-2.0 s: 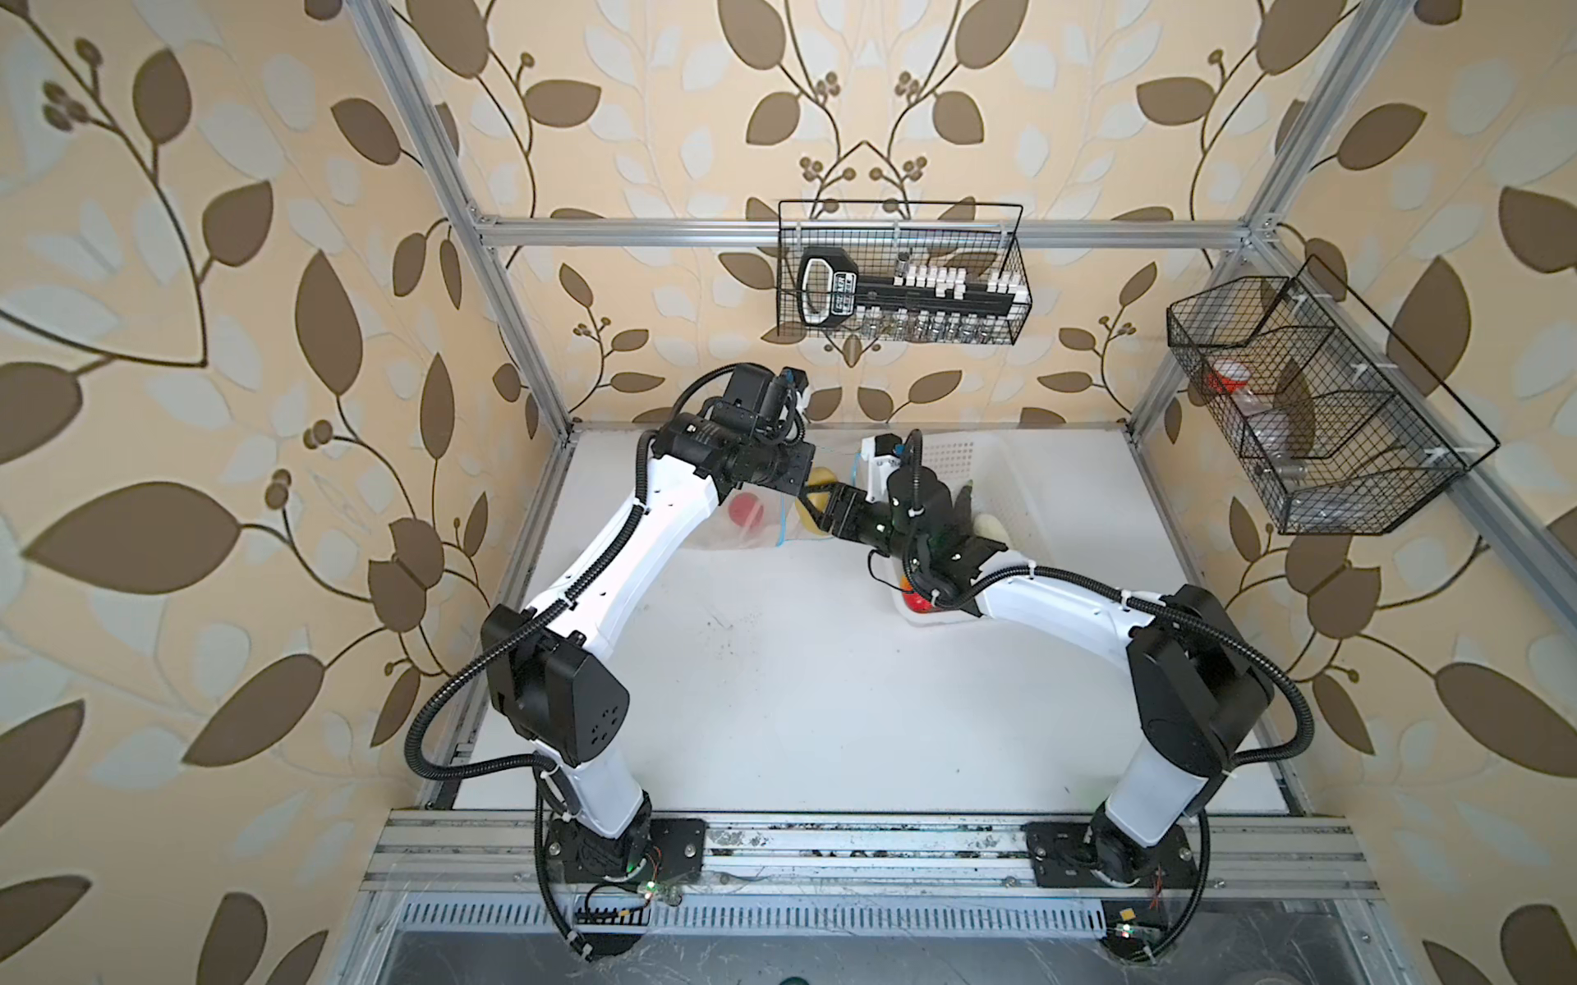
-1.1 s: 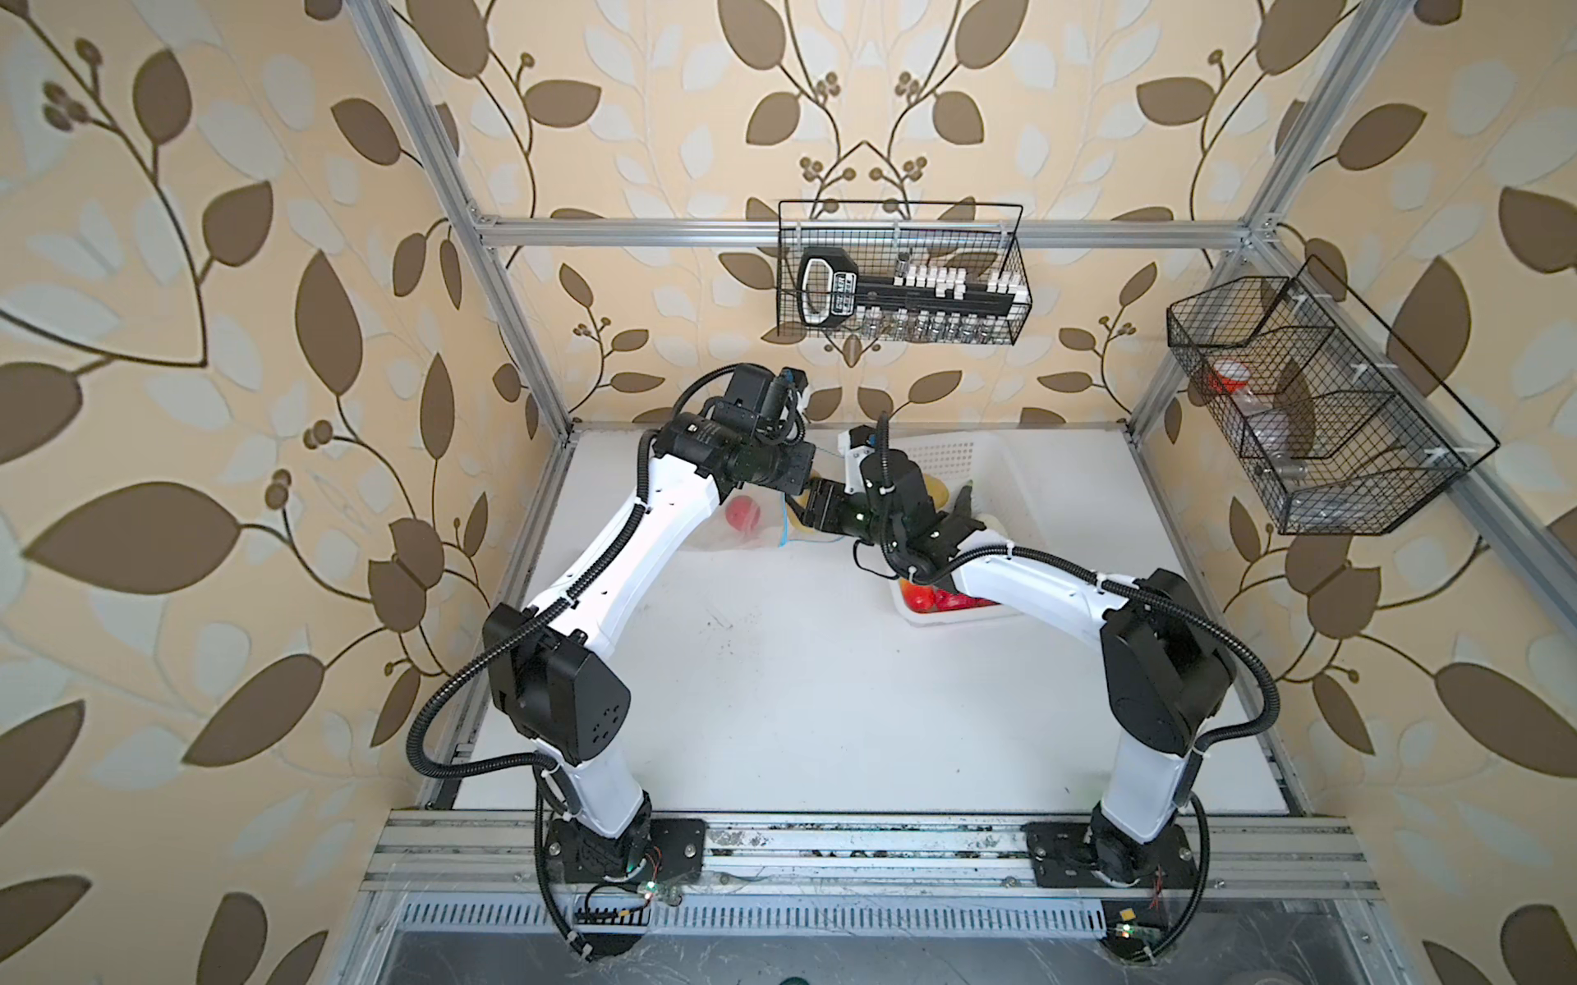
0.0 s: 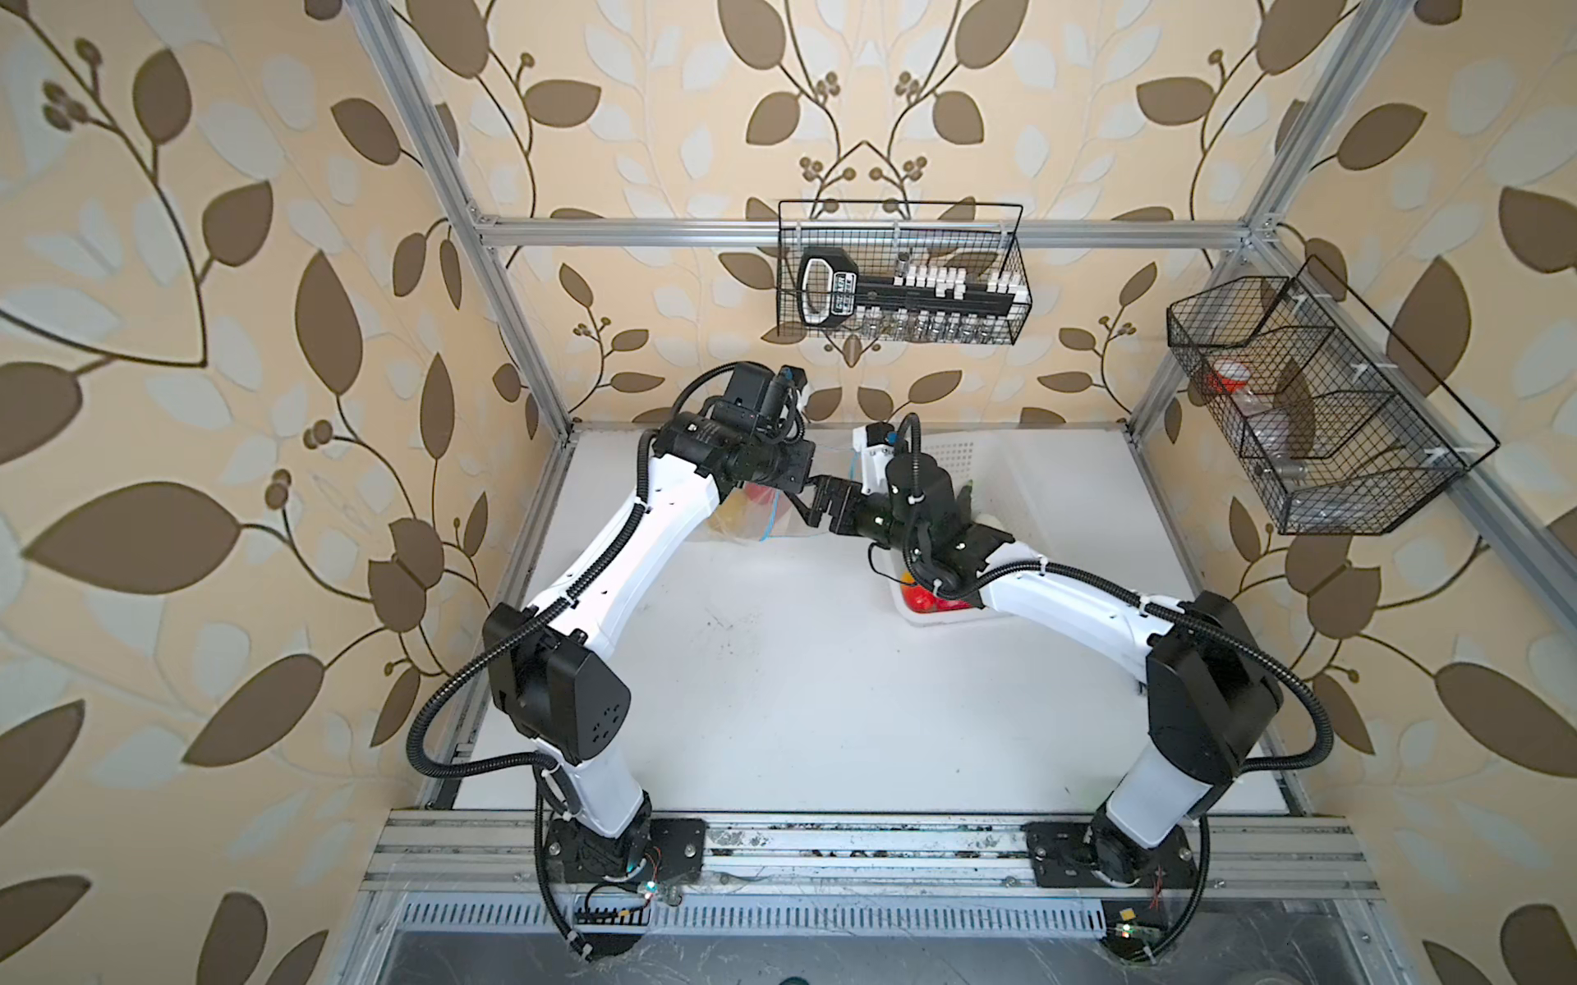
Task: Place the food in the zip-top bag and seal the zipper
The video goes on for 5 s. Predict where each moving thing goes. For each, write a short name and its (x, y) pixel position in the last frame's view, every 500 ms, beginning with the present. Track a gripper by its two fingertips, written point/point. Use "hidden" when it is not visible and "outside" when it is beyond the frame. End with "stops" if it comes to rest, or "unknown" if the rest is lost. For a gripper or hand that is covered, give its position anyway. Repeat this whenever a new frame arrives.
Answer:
robot's left gripper: (795, 462)/(796, 463) (794, 461)/(796, 462) (785, 468)/(786, 469) (777, 467)/(779, 468) (781, 473)/(782, 474) (785, 476)/(786, 477) (783, 483)/(784, 483) (779, 493)/(780, 493) (776, 501)/(777, 501) stops
robot's right gripper: (787, 488)/(830, 495) (800, 485)/(842, 491) (839, 479)/(884, 486) (887, 475)/(943, 486) (918, 481)/(978, 491) (947, 502)/(1009, 510) (956, 514)/(1017, 520) (965, 518)/(1022, 520) (966, 525)/(1015, 526) (968, 523)/(1013, 524) (969, 539)/(1012, 538)

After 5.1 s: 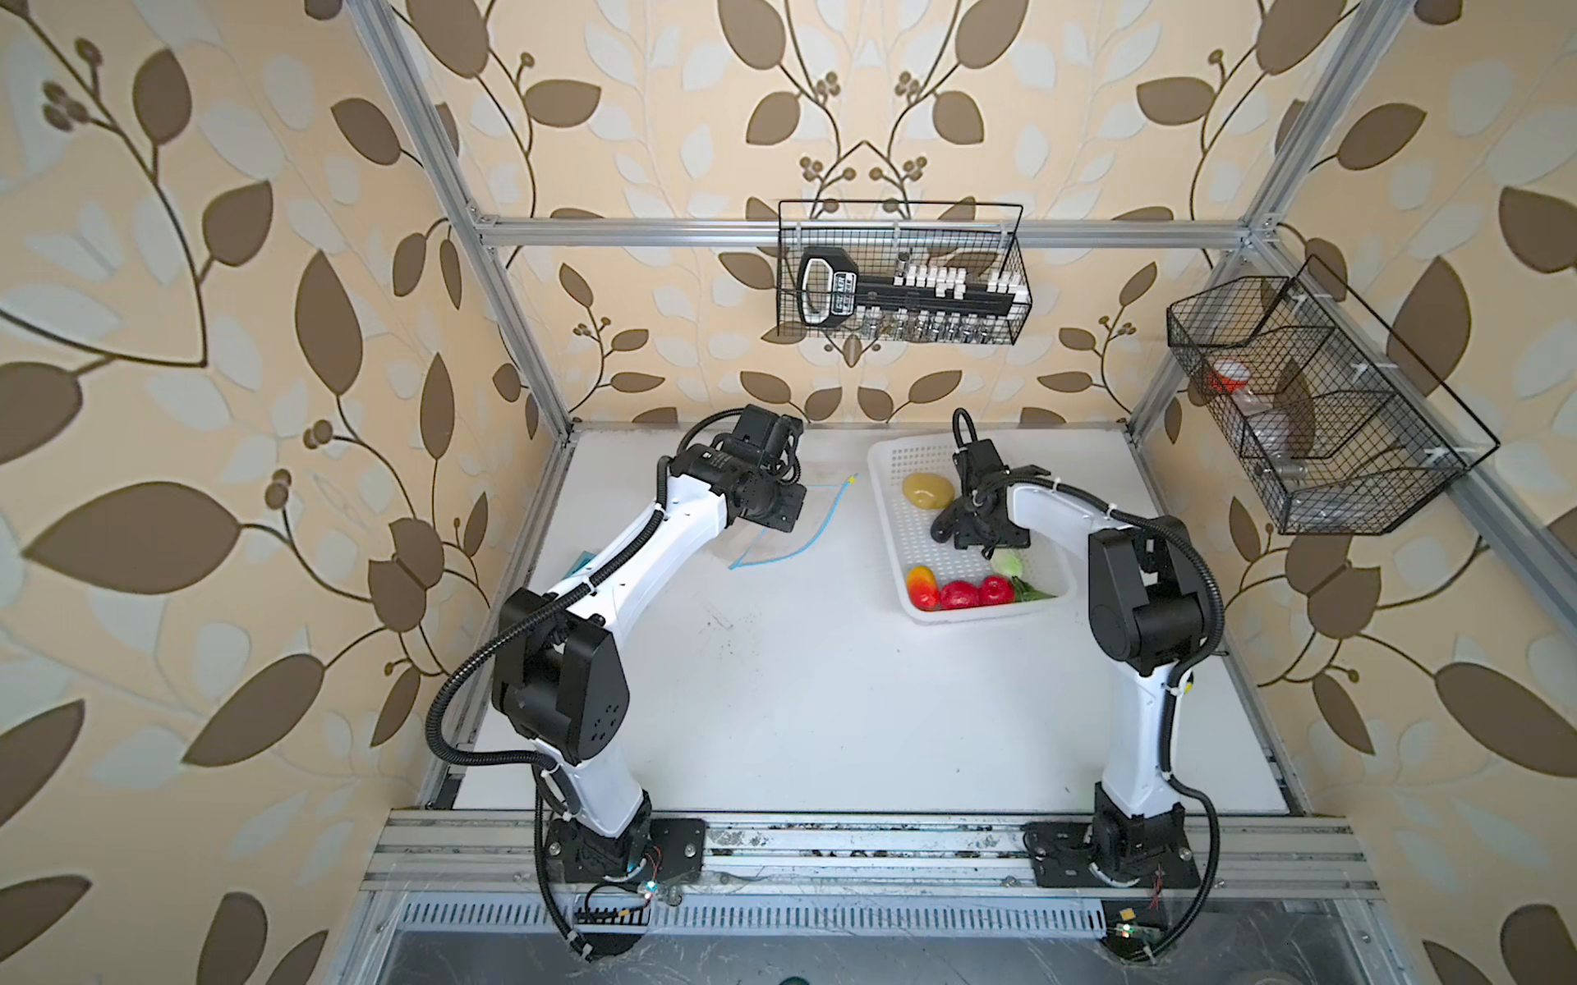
white radish with green leaves: (1008, 559) (1002, 557) (1008, 549) (1000, 534) (998, 522) (990, 508) (965, 493) (935, 470) (906, 446) (874, 425) (842, 424)
robot's left gripper: (779, 506)/(781, 506) (779, 506)/(780, 506) (783, 507)/(784, 507) (785, 508)/(786, 508) (790, 503)/(791, 504) (794, 501)/(795, 502) (804, 500)/(805, 500) (806, 492)/(807, 492) (807, 476)/(809, 476) stops
robot's right gripper: (969, 540)/(1011, 539) (974, 532)/(1003, 532) (985, 509)/(1013, 513) (980, 488)/(1005, 495) (983, 466)/(1008, 475) (980, 444)/(1006, 453) (960, 432)/(984, 441) (947, 405)/(969, 415) (925, 389)/(945, 400) (884, 349)/(904, 360) (849, 361)/(870, 370)

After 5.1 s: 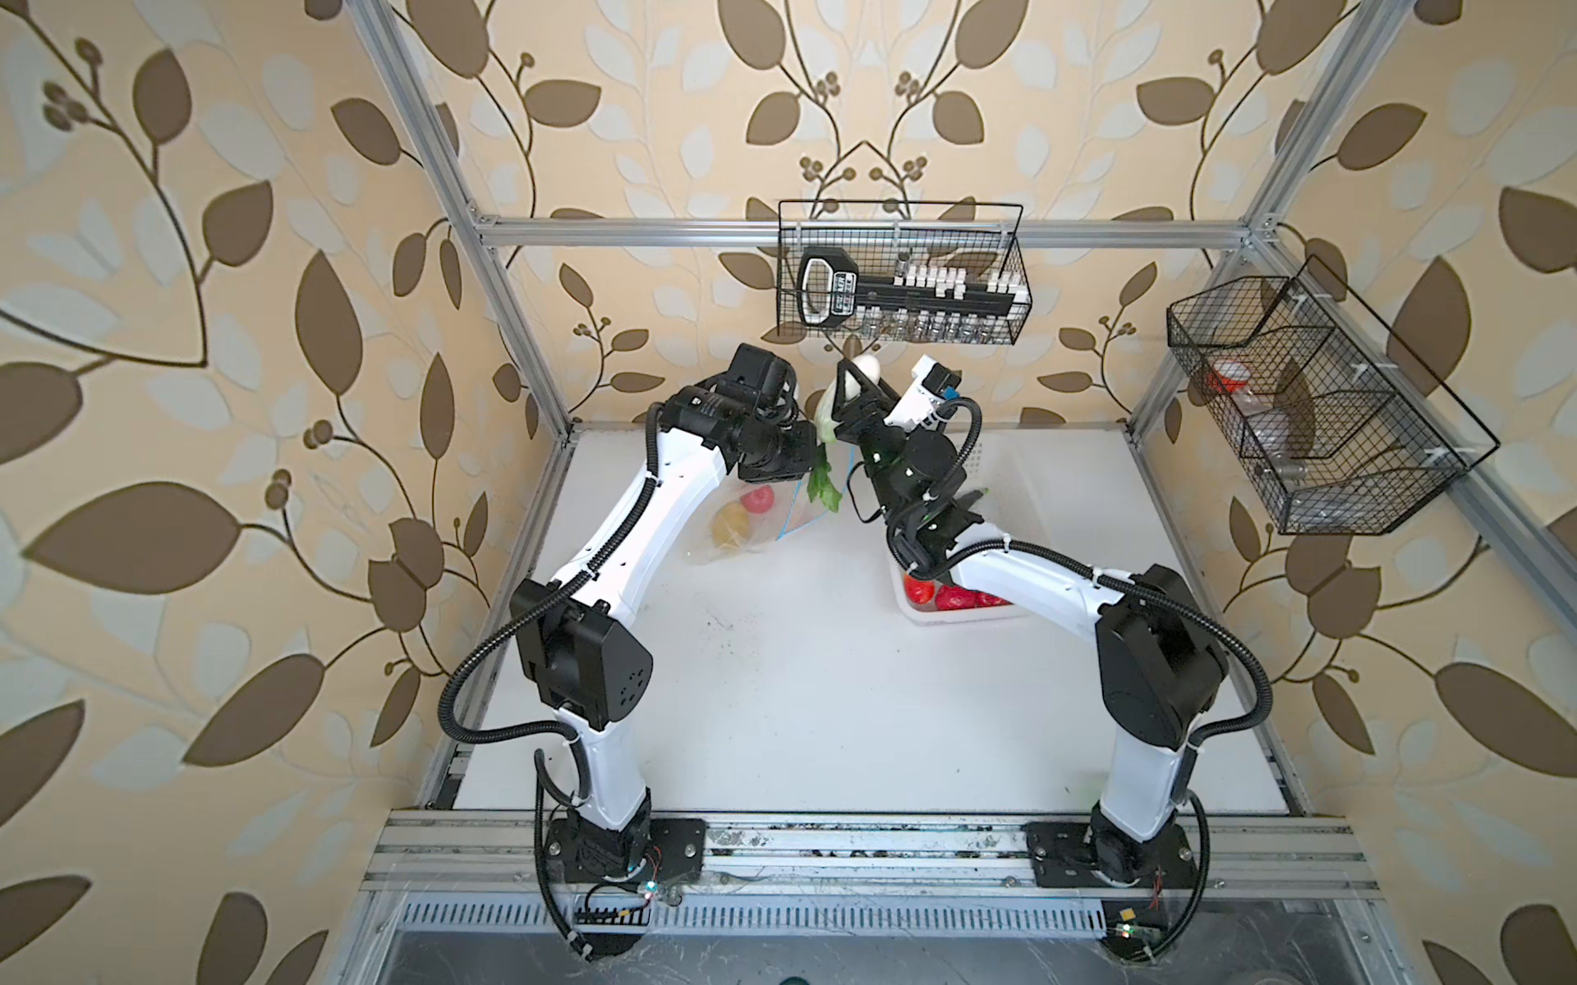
white radish with green leaves: (835, 424) (829, 429) (817, 448) (808, 468) (803, 480) (777, 504) (759, 517) stops
robot's left gripper: (807, 465)/(808, 465) (802, 452)/(803, 452) (796, 450)/(797, 450) (790, 440)/(791, 439) (792, 426)/(793, 426) (796, 434)/(797, 434) stops
robot's right gripper: (845, 362)/(865, 372) (836, 370)/(857, 379) (826, 397)/(849, 405) (817, 419)/(841, 425) (811, 437)/(835, 444) (794, 441)/(824, 451) (786, 445)/(819, 455) (792, 446)/(822, 455) (809, 431)/(836, 442) (831, 424)/(862, 438) (860, 423)/(904, 448)

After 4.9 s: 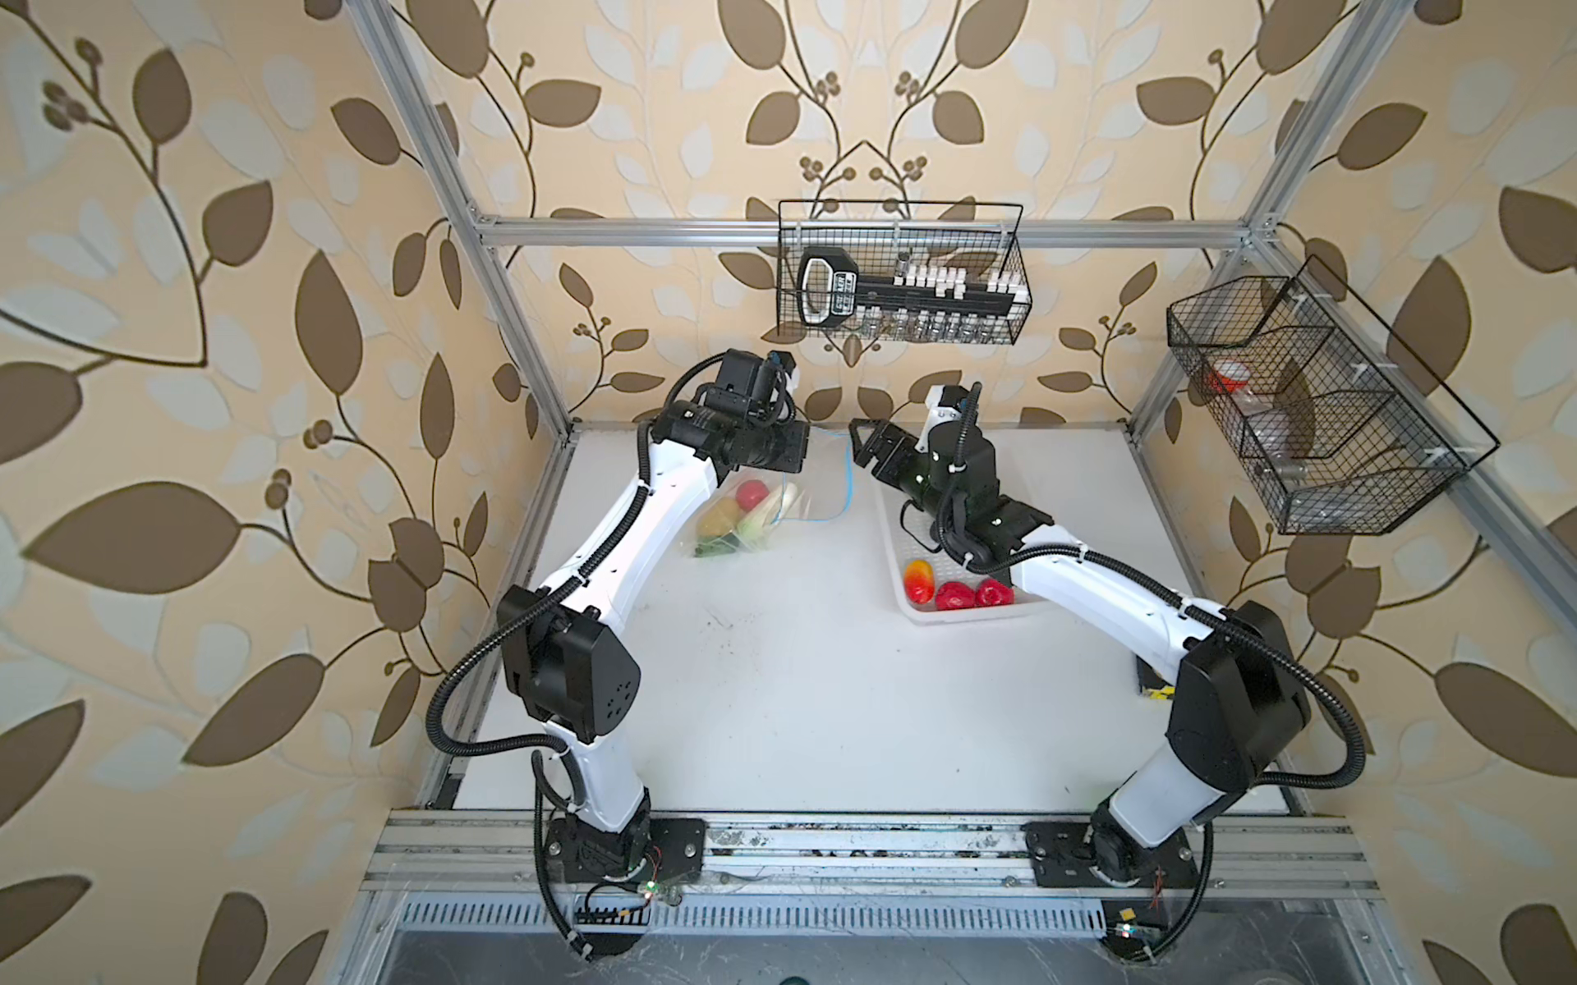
clear zip-top bag with blue zipper: (769, 492) (769, 495) (767, 498) (766, 501) (767, 510) (768, 518) stops
robot's left gripper: (794, 445)/(795, 446) (792, 448)/(794, 448) (792, 454)/(793, 454) (789, 462)/(790, 462) (785, 475)/(786, 475) (785, 493)/(786, 493) stops
robot's right gripper: (854, 424)/(895, 447) (883, 436)/(928, 464) (884, 454)/(934, 482) (919, 473)/(970, 500) (951, 500)/(1010, 520) (964, 523)/(1026, 540) (967, 550)/(1029, 562) (969, 567)/(1026, 576) (975, 576)/(1028, 583) (975, 583)/(1026, 589) (980, 591)/(1018, 594)

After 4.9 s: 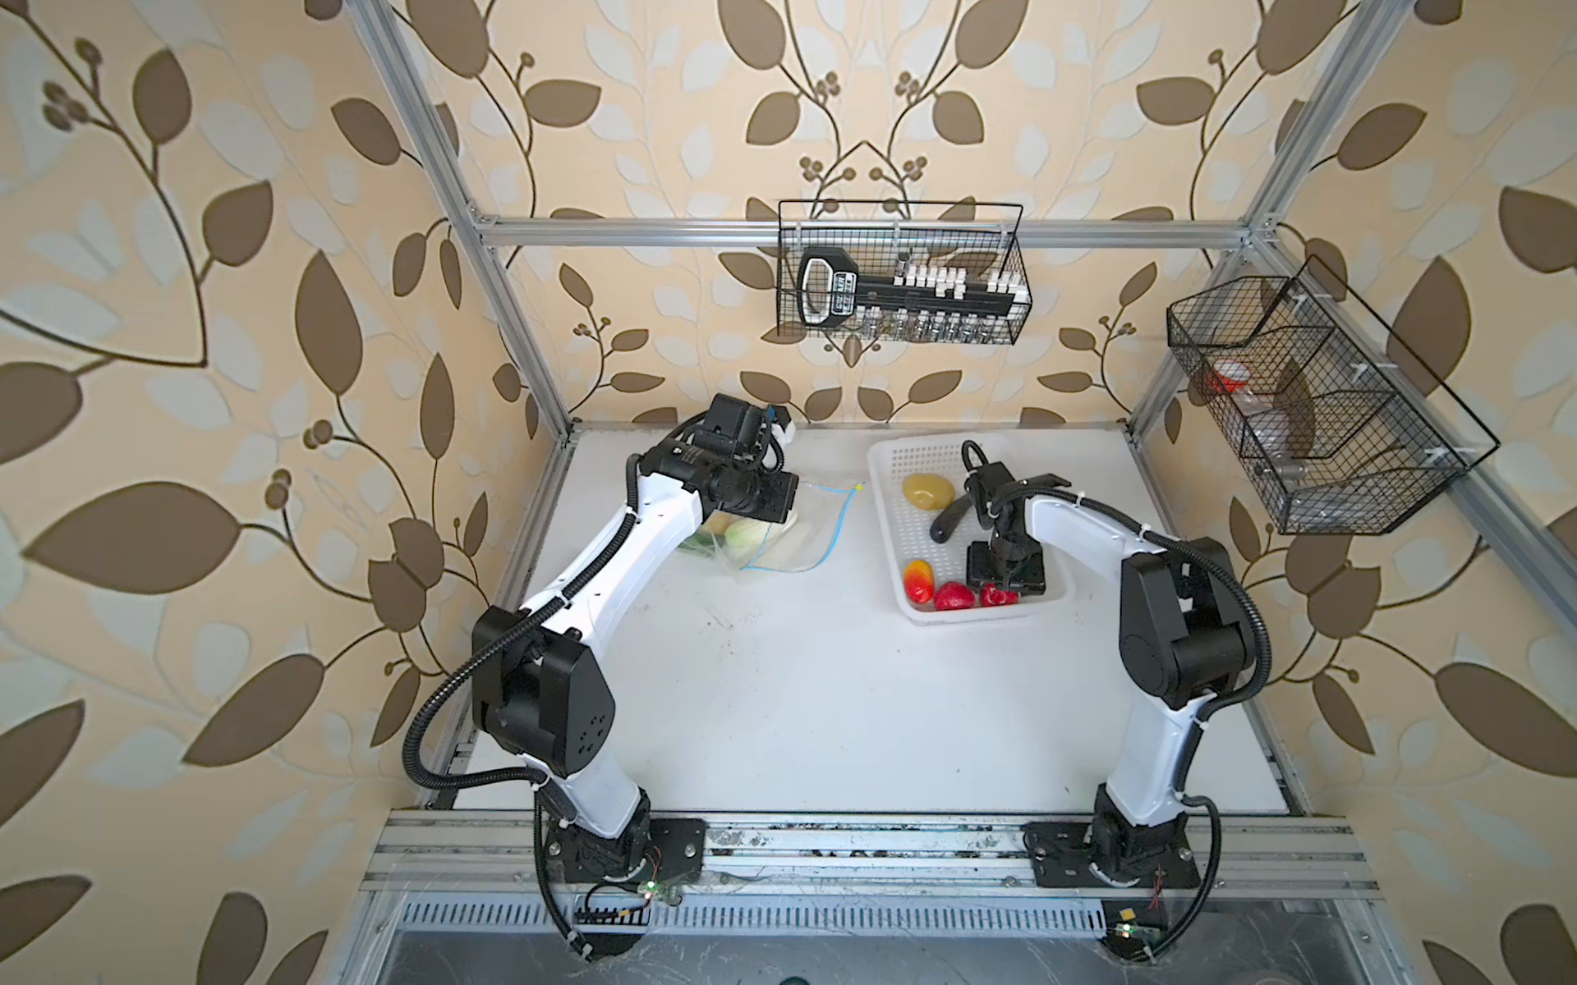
red tomato: (998, 591) (998, 591) (998, 591) (995, 587) (990, 575) (985, 562) (994, 536) (1000, 518) (978, 510) (935, 502) (882, 496)
robot's right gripper: (978, 591)/(1020, 594) (981, 589)/(1016, 593) (980, 593)/(1013, 597) (978, 584)/(1011, 591) (973, 563)/(1003, 574) (968, 548)/(996, 563) (978, 517)/(1001, 535) (993, 500)/(1016, 517) (966, 491)/(988, 504) (912, 484)/(935, 492) (859, 481)/(882, 486)

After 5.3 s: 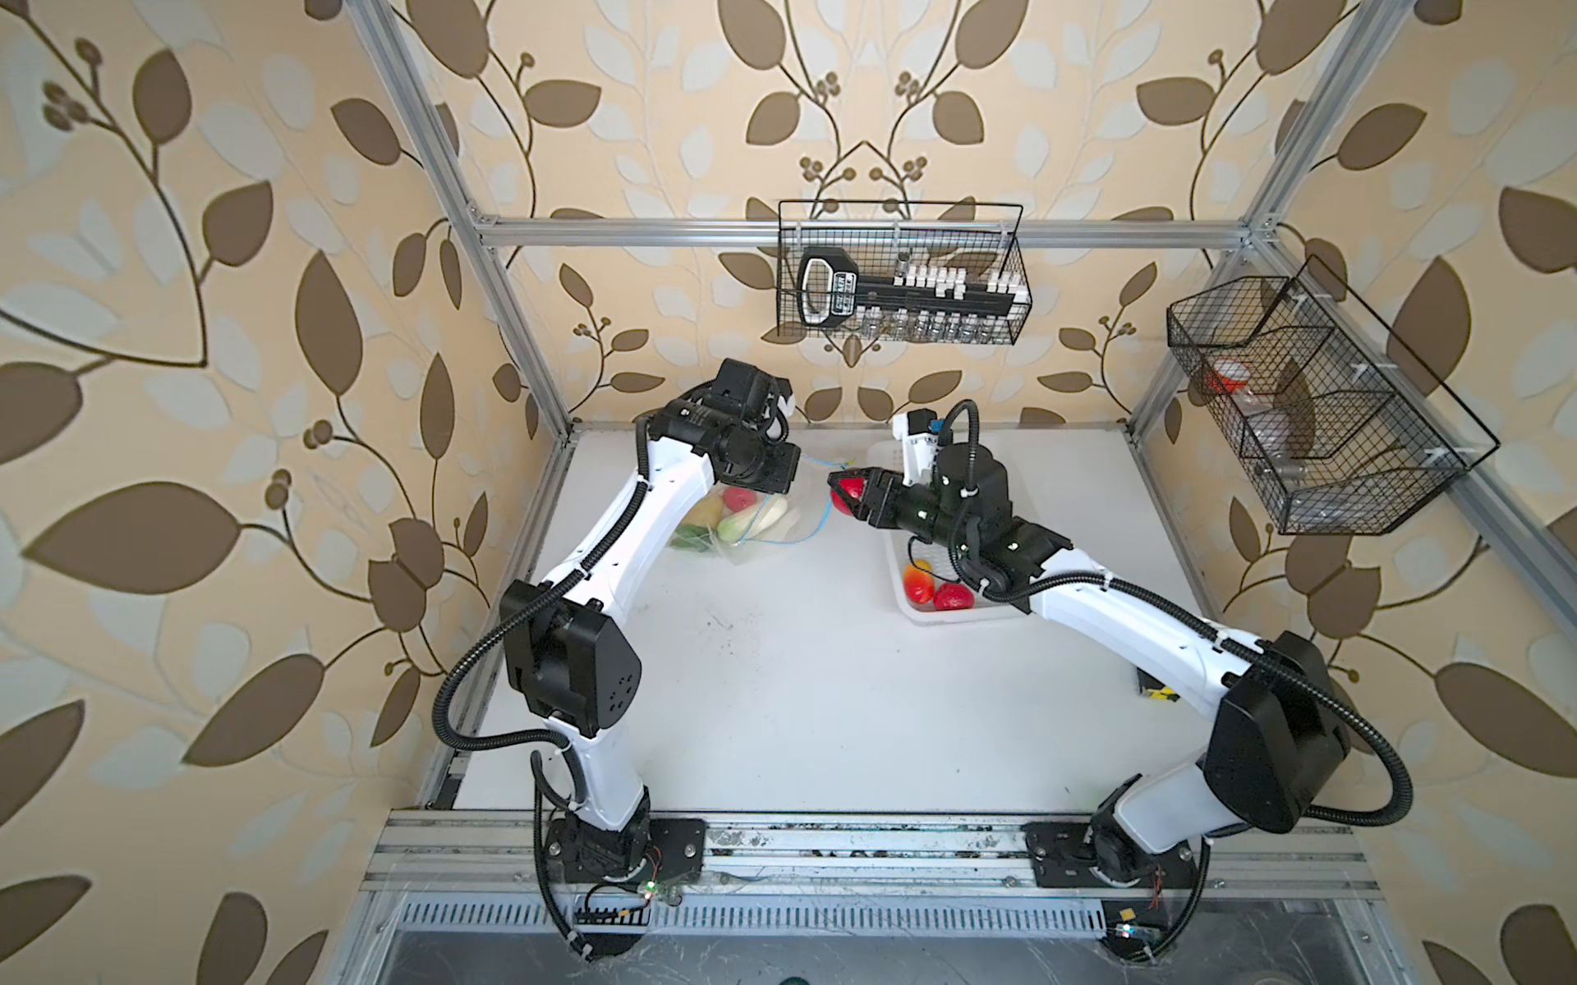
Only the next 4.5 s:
red tomato: (850, 492) (828, 491) (806, 490) (791, 495) (788, 505) (723, 528) stops
robot's right gripper: (832, 479)/(855, 482) (805, 477)/(828, 481) (788, 479)/(811, 484) (775, 479)/(799, 485) (769, 479)/(801, 488) (771, 476)/(802, 485) (783, 469)/(812, 478) (808, 468)/(837, 479) (824, 452)/(865, 469) (855, 463)/(898, 484)

